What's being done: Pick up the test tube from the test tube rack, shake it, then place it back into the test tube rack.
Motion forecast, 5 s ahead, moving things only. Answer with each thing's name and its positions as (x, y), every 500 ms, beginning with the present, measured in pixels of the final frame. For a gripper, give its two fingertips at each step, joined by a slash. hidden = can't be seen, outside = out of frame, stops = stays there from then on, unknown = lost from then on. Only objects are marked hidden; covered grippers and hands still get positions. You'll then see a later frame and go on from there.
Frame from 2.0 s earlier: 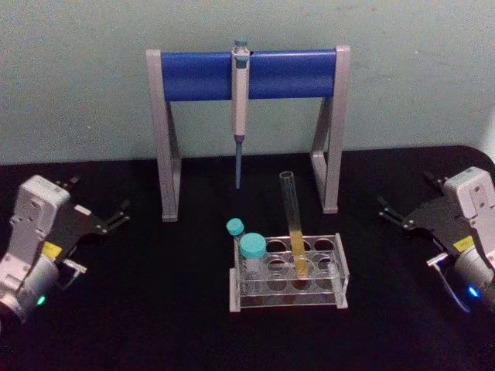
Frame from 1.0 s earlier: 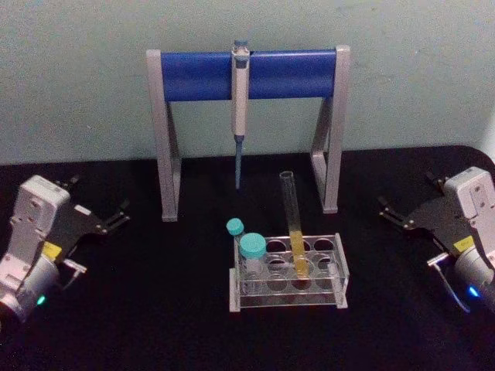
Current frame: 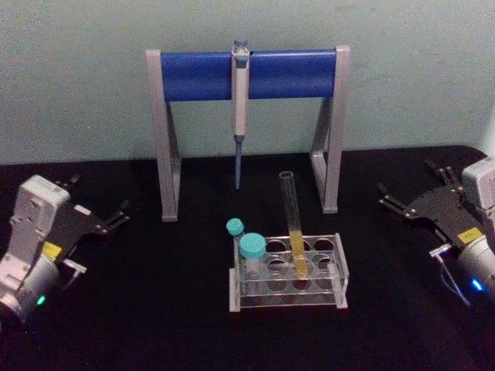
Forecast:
glass test tube with yellow liquid: (295, 226) (295, 226) (295, 226) (295, 226) (295, 226) (295, 226) (295, 226) (295, 225) (294, 223) (293, 220) (307, 183)
robot's right gripper: (384, 186)/(429, 163) (344, 191)/(386, 159) (298, 214)/(333, 178) (280, 206)/(313, 175) (275, 205)/(308, 177) (274, 209)/(306, 181) (275, 208)/(306, 182) (281, 201)/(298, 187) (287, 198)/(295, 191) (284, 193)/(292, 186) (293, 154)/(301, 147)

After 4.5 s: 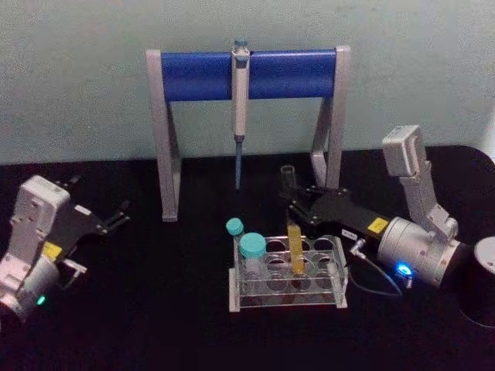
glass test tube with yellow liquid: (293, 220) (307, 183) (322, 145) (302, 145) (308, 187) (346, 181) (312, 164) (316, 195) (342, 188) (323, 168) (308, 193)
robot's right gripper: (284, 193)/(292, 186) (293, 154)/(301, 147) (320, 119)/(330, 113) (303, 118)/(312, 111) (307, 155)/(314, 147) (342, 155)/(350, 147) (309, 138)/(317, 130) (306, 166)/(312, 158) (345, 161)/(353, 153) (317, 137)/(325, 129) (301, 169)/(307, 161)

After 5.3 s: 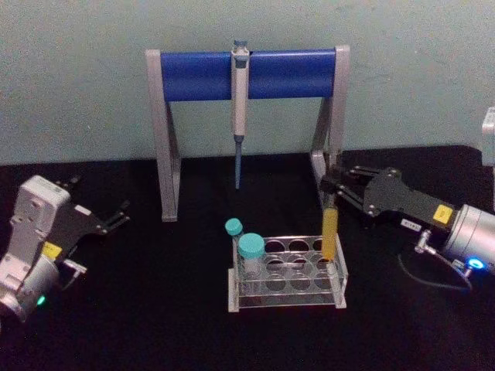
glass test tube with yellow liquid: (331, 205) (327, 167) (295, 178) (305, 184) (313, 185) (304, 188) (301, 197) (299, 202) (297, 208) (295, 214) (295, 220)
robot's right gripper: (325, 176)/(332, 168) (323, 141)/(330, 134) (289, 146)/(296, 138) (302, 175)/(308, 166) (311, 157)/(318, 149) (301, 163)/(308, 155) (297, 172)/(304, 164) (295, 176)/(302, 168) (293, 182)/(300, 175) (288, 189)/(295, 181) (287, 196)/(293, 188)

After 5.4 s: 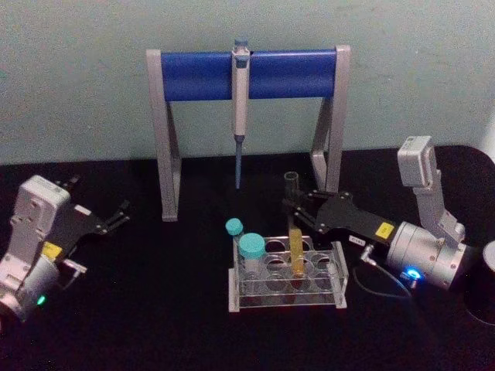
robot's right gripper: (287, 199)/(294, 192) (285, 202)/(292, 195) (285, 203)/(291, 195) (285, 203)/(291, 196) (280, 207)/(293, 191) (274, 214)/(299, 185) (274, 215)/(300, 184) (276, 203)/(304, 170) (317, 149)/(359, 123) (349, 181)/(393, 167) (348, 201)/(391, 190)

